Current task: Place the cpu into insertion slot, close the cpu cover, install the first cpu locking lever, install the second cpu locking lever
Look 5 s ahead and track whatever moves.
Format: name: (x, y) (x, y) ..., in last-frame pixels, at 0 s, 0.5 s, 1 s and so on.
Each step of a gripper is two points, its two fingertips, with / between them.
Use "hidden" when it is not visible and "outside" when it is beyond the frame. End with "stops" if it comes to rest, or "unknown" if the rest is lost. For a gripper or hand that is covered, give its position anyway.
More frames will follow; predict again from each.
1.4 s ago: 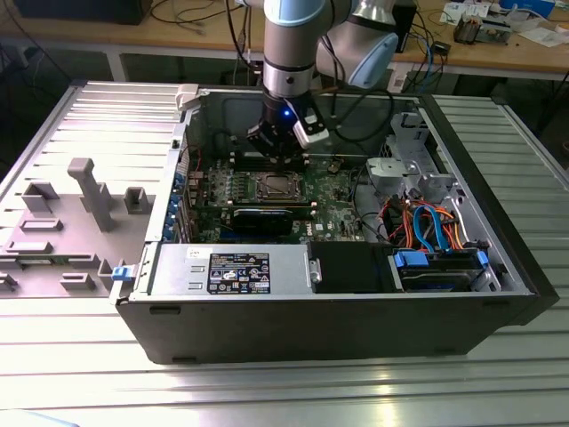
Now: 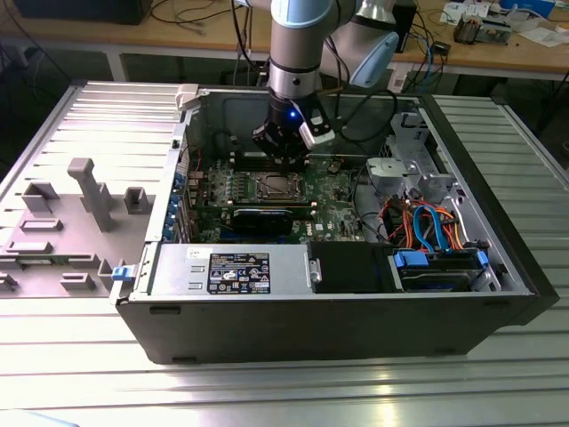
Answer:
gripper: (284, 171)/(284, 171) (285, 170)/(284, 170) (285, 170)/(285, 170) (285, 175)/(285, 175) (286, 182)/(286, 182) (286, 185)/(286, 185) (287, 182)/(286, 182) (287, 179)/(287, 179) stops

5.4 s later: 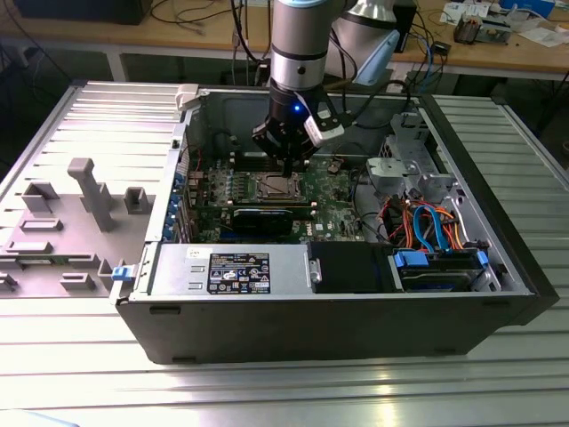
gripper: (287, 174)/(287, 174) (287, 174)/(287, 174) (288, 176)/(287, 176) (288, 180)/(288, 180) (289, 183)/(289, 183) (289, 186)/(289, 186) (289, 189)/(289, 189) (288, 193)/(288, 193) (287, 195)/(287, 195) (284, 197)/(283, 197) (281, 196)/(280, 196)

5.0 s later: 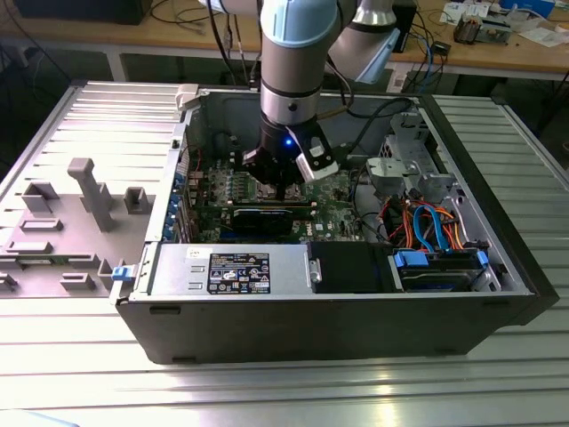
gripper: (281, 196)/(280, 196) (280, 195)/(280, 195) (280, 193)/(280, 193) (281, 189)/(280, 189) (278, 188)/(278, 188) (258, 199)/(257, 199) (254, 199)/(254, 199) (254, 198)/(254, 198) (254, 199)/(254, 199) (254, 197)/(254, 197) (255, 194)/(255, 194)

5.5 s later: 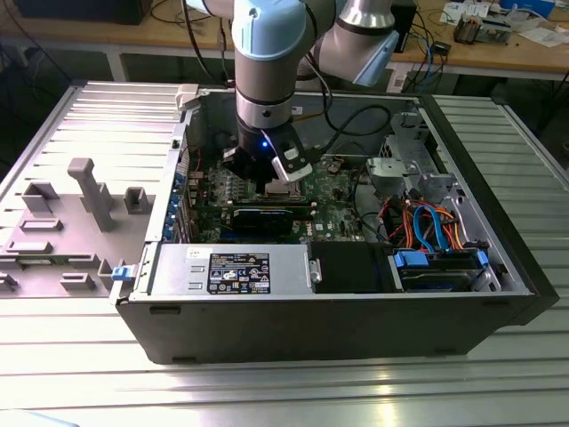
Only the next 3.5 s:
gripper: (261, 190)/(261, 190) (268, 185)/(268, 185) (274, 181)/(274, 181) (277, 177)/(277, 177) (279, 176)/(279, 176) (280, 180)/(280, 180) (281, 177)/(280, 177) (281, 172)/(281, 172)

